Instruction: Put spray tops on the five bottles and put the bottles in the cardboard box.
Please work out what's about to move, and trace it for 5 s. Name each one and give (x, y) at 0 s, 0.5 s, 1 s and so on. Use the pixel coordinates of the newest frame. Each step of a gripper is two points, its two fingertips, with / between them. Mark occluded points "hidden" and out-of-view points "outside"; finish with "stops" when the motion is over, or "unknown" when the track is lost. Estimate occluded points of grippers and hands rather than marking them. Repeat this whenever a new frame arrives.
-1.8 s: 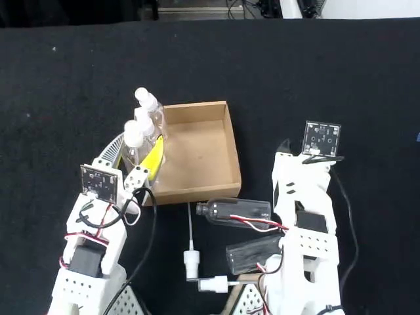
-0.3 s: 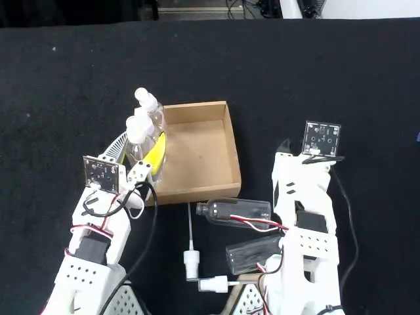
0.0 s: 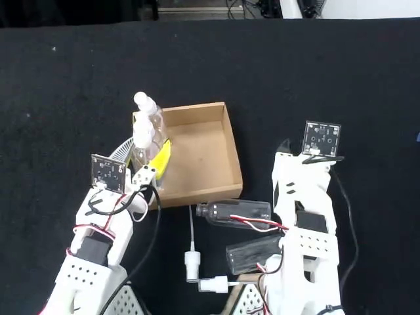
clear bottle with spray top: (146, 152) (146, 152) (146, 152) (146, 156) (149, 169) (152, 177) stops
left gripper: (137, 136)/(169, 139) (137, 136)/(170, 140) (137, 136)/(170, 140) (138, 143)/(171, 147) (138, 144)/(177, 150) (135, 144)/(181, 153) (132, 154)/(180, 163) (124, 164)/(176, 174) (108, 168)/(151, 176) (87, 171)/(112, 174) (70, 173)/(81, 173)
right gripper: (287, 139)/(299, 140) (287, 139)/(299, 140) (287, 139)/(299, 140) (287, 139)/(299, 140) (287, 139)/(299, 140) (287, 139)/(299, 140) (287, 139)/(299, 140) (287, 139)/(299, 140) (265, 138)/(276, 138) (227, 137)/(238, 135) (200, 138)/(211, 134)

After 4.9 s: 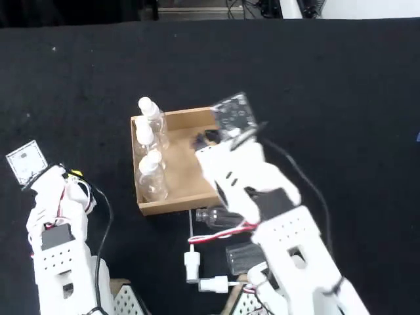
cardboard box: (186, 159) (186, 159) (186, 159) (185, 159) (178, 160) (173, 160) stops
clear bottle with spray top: (153, 177) (153, 177) (153, 177) (151, 176) (144, 176) (138, 176) stops
clear bottle with spray top: (148, 144) (148, 144) (148, 144) (147, 144) (140, 145) (135, 144) stops
clear bottle with spray top: (155, 124) (155, 124) (155, 124) (154, 124) (148, 124) (144, 123) stops
clear open bottle: (235, 217) (235, 217) (235, 217) (235, 217) (235, 217) (235, 217) (235, 217) (235, 217) (234, 219) (236, 227) (242, 220)
white spray top with tube: (192, 255) (192, 255) (192, 255) (191, 255) (188, 255) (182, 255) stops
right gripper: (197, 136)/(207, 132) (215, 146)/(225, 143) (232, 156)/(243, 154) (234, 167)/(245, 165) (231, 167)/(241, 167) (226, 172)/(237, 170) (232, 191)/(240, 180) (238, 210)/(243, 190) (234, 230)/(238, 201) (245, 213)/(251, 189) (304, 175)/(322, 159)

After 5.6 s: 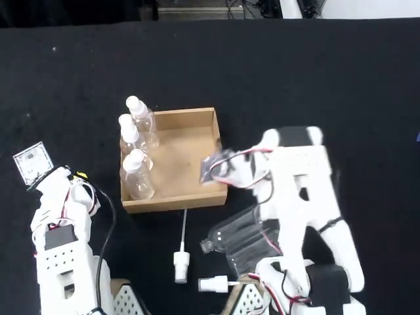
clear open bottle: (236, 229) (235, 227) (232, 221) (255, 207) hidden hidden hidden (356, 184) (343, 173) (346, 173) (357, 179)
clear open bottle: (262, 249) (262, 251) (264, 255) (265, 255) stops
left gripper: (74, 175)/(87, 176) (74, 175)/(87, 176) (74, 175)/(87, 176) (74, 175)/(87, 176) (74, 175)/(87, 176) (74, 175)/(87, 176) (74, 175)/(87, 176) (74, 175)/(87, 176) (61, 170)/(74, 170) (68, 156)/(99, 157) (155, 183)/(186, 206)
right gripper: (253, 210)/(249, 184) (243, 225)/(239, 198) (234, 235)/(234, 207) (256, 220)/(264, 194) (297, 209)/(314, 190) (344, 200)/(368, 188) (350, 198)/(377, 188) (345, 188)/(371, 181) (331, 170)/(358, 171) (335, 170)/(361, 174) (346, 175)/(372, 182)

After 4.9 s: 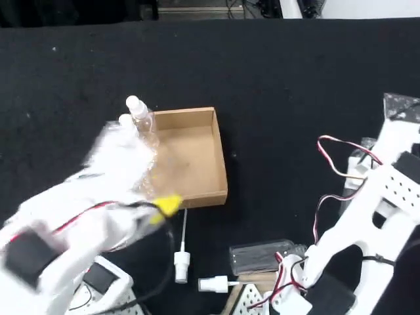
clear open bottle: (356, 177) (360, 188) stops
white spray top with tube: (182, 255) (182, 255) (177, 258) (167, 266) (145, 266) (140, 279) (143, 275) (143, 275) (145, 276) (172, 283) (181, 291)
left gripper: (151, 174)/(181, 199) (172, 222)/(203, 236) (167, 242)/(190, 253) (164, 249)/(183, 264) (142, 245)/(158, 260) (134, 248)/(147, 263) (138, 239)/(148, 259) (135, 245)/(139, 265) (136, 247)/(141, 266) (162, 249)/(170, 264) (175, 264)/(187, 280)
right gripper: (345, 173)/(371, 180) (348, 184)/(374, 192) (346, 186)/(371, 194) (346, 186)/(371, 194) (346, 186)/(371, 194) (346, 186)/(371, 194) (346, 186)/(371, 194) (346, 186)/(371, 194) (346, 186)/(371, 194) (348, 187)/(373, 195) (349, 187)/(374, 196)

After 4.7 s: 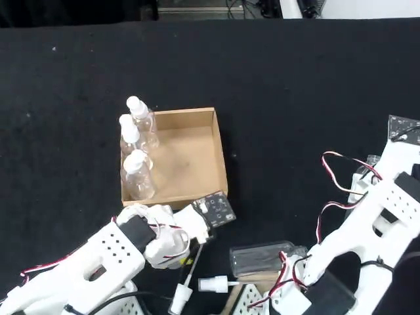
white spray top with tube: (185, 287) (178, 293) (159, 295) (159, 295) (157, 282) (154, 264) (155, 258) (156, 251) (156, 249) (155, 248) (167, 233)
left gripper: (175, 249)/(185, 263) (175, 273)/(188, 291) (167, 259)/(183, 275) (165, 261)/(181, 277) (159, 257)/(174, 271) (151, 249)/(166, 262) (151, 245)/(165, 259) (150, 241)/(165, 256) (151, 242)/(163, 255) (152, 243)/(161, 255) (156, 237)/(166, 249)

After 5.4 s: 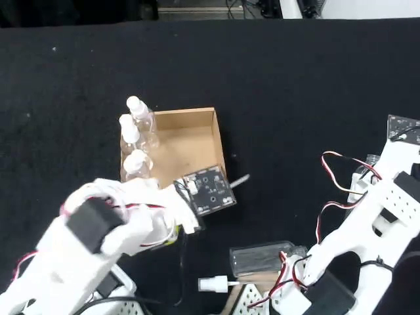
clear open bottle: (360, 191) (371, 179) (322, 165) (274, 152) (269, 162) stops
white spray top with tube: (184, 213) (92, 112) (63, 149) (34, 187) (44, 195) (64, 205) (64, 205) (58, 210) (53, 215) stops
left gripper: (161, 227)/(172, 241) (84, 131)/(100, 134) (59, 159)/(74, 163) (34, 186)/(49, 193) (32, 192)/(52, 189) (23, 187)/(52, 171) (20, 177)/(68, 160) (8, 197)/(37, 181) outside outside (43, 205)/(58, 229)
right gripper: (349, 187)/(374, 196) (359, 175)/(384, 184) (309, 162)/(336, 167) (259, 150)/(288, 151) (255, 159)/(283, 161) stops

